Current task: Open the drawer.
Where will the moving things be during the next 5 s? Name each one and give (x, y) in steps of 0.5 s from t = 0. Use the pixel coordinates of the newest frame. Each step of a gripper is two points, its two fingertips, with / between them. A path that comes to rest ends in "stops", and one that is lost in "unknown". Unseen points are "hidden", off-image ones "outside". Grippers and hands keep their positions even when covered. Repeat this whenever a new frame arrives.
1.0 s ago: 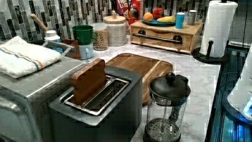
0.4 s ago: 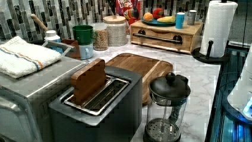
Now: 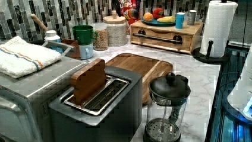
black robot gripper: (119, 17)/(121, 12) (128, 18)/(130, 13) (136, 19)/(139, 14) (139, 23)/(144, 17) (143, 26)/(148, 20) (141, 34)/(147, 27) (142, 41)/(148, 35) (144, 43)/(151, 36) (146, 45)/(153, 37) stops

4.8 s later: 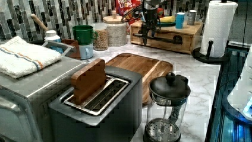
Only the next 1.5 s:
wooden drawer with black handle: (164, 36) (163, 37) (161, 39) (156, 44)
black robot gripper: (145, 45)/(152, 38) (144, 45)/(152, 38) (138, 48)/(147, 41) (129, 55)/(140, 46)

